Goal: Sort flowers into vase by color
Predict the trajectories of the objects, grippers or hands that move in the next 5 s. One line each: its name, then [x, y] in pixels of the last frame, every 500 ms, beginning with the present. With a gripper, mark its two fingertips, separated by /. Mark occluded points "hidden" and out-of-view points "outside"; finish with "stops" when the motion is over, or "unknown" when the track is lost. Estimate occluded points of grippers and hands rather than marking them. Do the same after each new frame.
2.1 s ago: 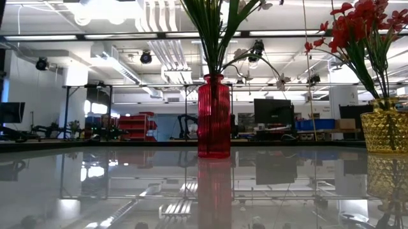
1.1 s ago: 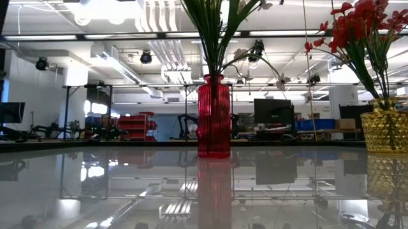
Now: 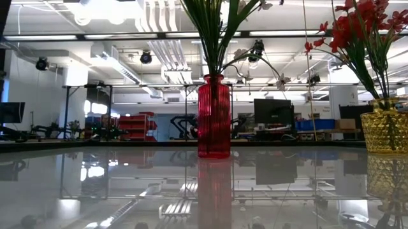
robot's right gripper: outside outside [343, 6]/[343, 6] [346, 21]/[346, 21] [349, 20]/[345, 29] outside/[377, 11] outside outside outside outside outside

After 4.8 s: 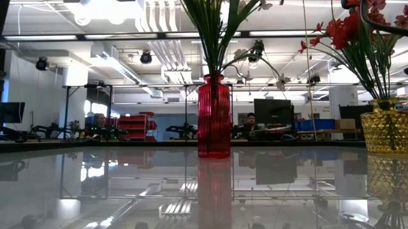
robot's left gripper: outside outside outside outside outside outside outside outside outside outside [127, 18]/[128, 11]
robot's right gripper: outside outside outside outside outside [344, 13]/[344, 15] outside outside outside outside outside

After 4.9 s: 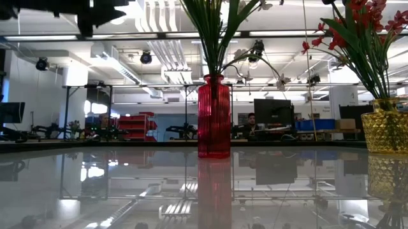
robot's left gripper: [127, 9]/[129, 1] [126, 32]/[125, 25] [119, 46]/[118, 41] [118, 65]/[117, 62] [112, 78]/[110, 75] [103, 60]/[96, 56] [104, 69]/[96, 65] [105, 76]/[97, 73] [105, 81]/[97, 78] stops
robot's right gripper: outside outside outside outside outside outside outside outside outside [396, 37]/[395, 38] [389, 40]/[388, 41]

